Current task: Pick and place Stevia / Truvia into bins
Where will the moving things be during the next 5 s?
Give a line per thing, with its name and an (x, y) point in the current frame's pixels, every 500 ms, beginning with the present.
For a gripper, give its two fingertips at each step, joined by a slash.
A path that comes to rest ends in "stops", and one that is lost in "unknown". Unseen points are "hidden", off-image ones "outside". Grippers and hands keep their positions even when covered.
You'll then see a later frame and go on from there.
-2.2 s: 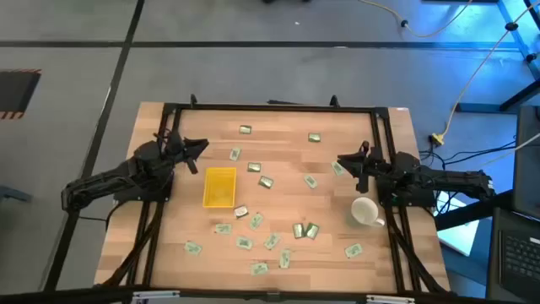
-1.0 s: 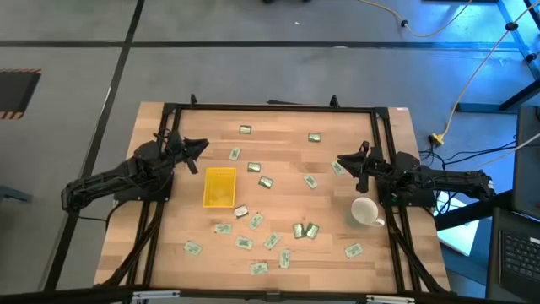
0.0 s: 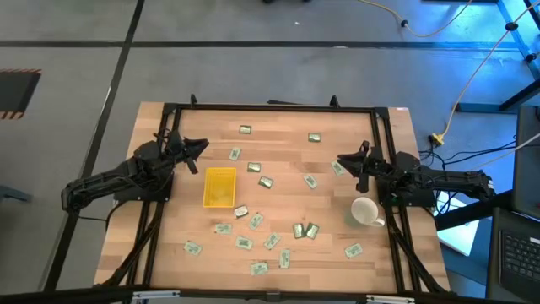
robot's left gripper: (208, 141)/(210, 143) (208, 141)/(210, 143) (208, 141)/(209, 143) (212, 145)/(213, 148) (224, 144)/(226, 147) (230, 143)/(232, 144) (234, 154)/(235, 155) (237, 153)/(239, 156) (235, 151)/(239, 155) (234, 154)/(235, 155) (234, 153)/(234, 153)
robot's right gripper: (337, 161)/(338, 157) (337, 160)/(338, 156) (337, 162)/(337, 158) (337, 158)/(338, 154) (340, 150)/(342, 147) stops

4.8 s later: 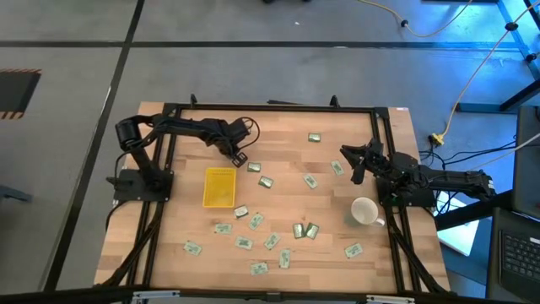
robot's left gripper: (234, 154)/(234, 154) (234, 155)/(234, 155) (226, 176)/(226, 176) (223, 183)/(225, 184) (223, 185)/(226, 188) (257, 195)/(258, 200) (253, 200)/(254, 205) (248, 206)/(248, 212) (245, 210)/(244, 215) (245, 213)/(245, 214) (252, 213)/(252, 213)

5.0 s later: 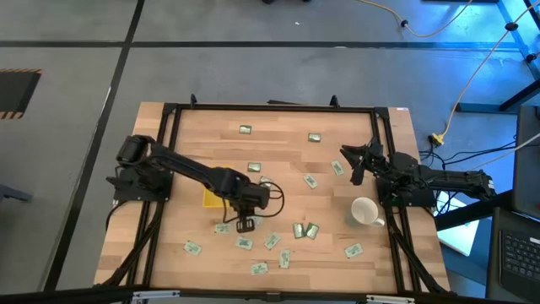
robot's left gripper: (252, 213)/(252, 213) (232, 185)/(232, 185) (223, 186)/(223, 187) (225, 187)/(226, 187) (227, 184)/(229, 187) (239, 208)/(239, 213) (230, 225)/(230, 230) (226, 228)/(226, 232) (229, 238)/(229, 238) (237, 208)/(237, 208) (226, 183)/(226, 183)

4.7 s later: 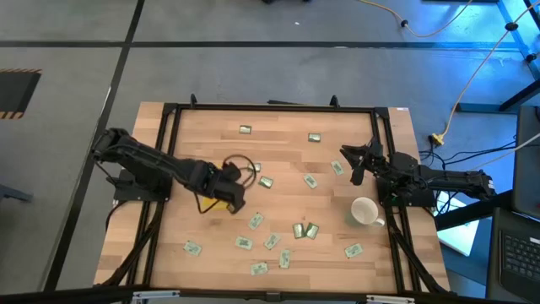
robot's left gripper: (231, 188)/(231, 188) (223, 185)/(223, 185) (224, 184)/(225, 185) (251, 190)/(253, 193) (261, 205)/(261, 211) (259, 217)/(258, 221) (254, 218)/(253, 221) (253, 220)/(253, 220) (246, 198)/(246, 198) (224, 189)/(224, 190) (223, 192)/(224, 193)

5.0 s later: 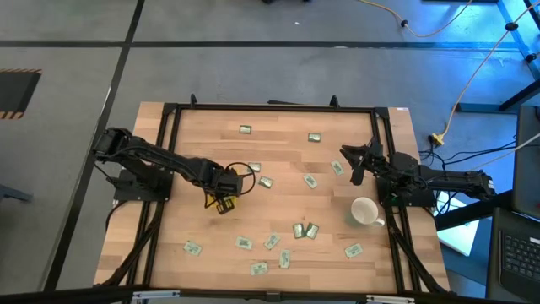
robot's left gripper: (223, 192)/(224, 193) (224, 189)/(225, 193) (216, 207)/(219, 211) (199, 232)/(202, 235) (194, 250)/(198, 252) (194, 254)/(196, 255) (206, 244)/(206, 244) (227, 201)/(227, 201) (230, 186)/(230, 186) (229, 186)/(230, 187) (247, 194)/(249, 198)

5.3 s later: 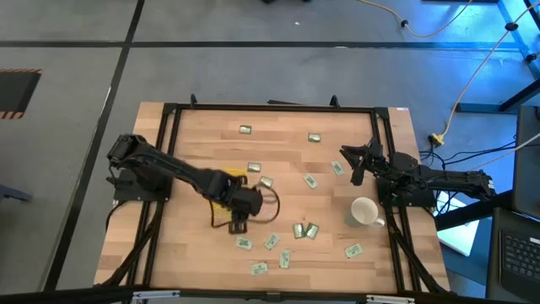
green sweetener packet: (244, 242) (244, 242) (244, 242) (243, 242) hidden hidden hidden (232, 196) stops
robot's left gripper: (247, 208)/(247, 214) (239, 233)/(238, 238) (241, 237)/(241, 241) (240, 238)/(240, 238) (244, 224)/(244, 224) (235, 193)/(235, 193) (225, 192)/(225, 193) (224, 186)/(226, 188) (239, 161)/(241, 165) (252, 155)/(252, 160) (254, 163)/(254, 167)

